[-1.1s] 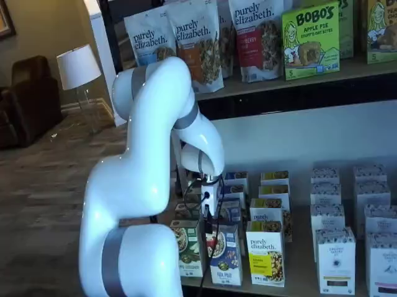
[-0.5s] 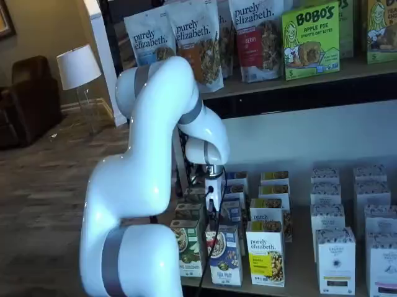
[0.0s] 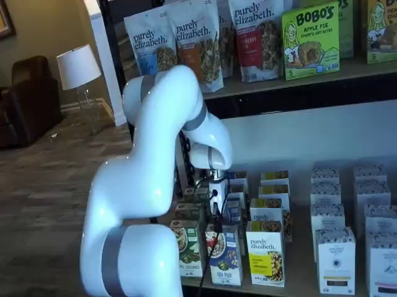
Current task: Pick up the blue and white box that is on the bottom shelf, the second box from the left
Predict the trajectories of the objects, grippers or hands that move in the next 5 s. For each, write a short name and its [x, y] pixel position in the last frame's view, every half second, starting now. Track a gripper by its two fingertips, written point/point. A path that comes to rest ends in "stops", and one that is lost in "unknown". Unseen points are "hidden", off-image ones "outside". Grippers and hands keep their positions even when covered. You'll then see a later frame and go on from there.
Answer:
gripper: [219, 230]/[223, 213] [219, 232]/[223, 216] [220, 234]/[224, 218] [219, 241]/[224, 225] [220, 247]/[224, 231] [220, 249]/[225, 233] [221, 248]/[224, 233] [221, 246]/[224, 234] stops

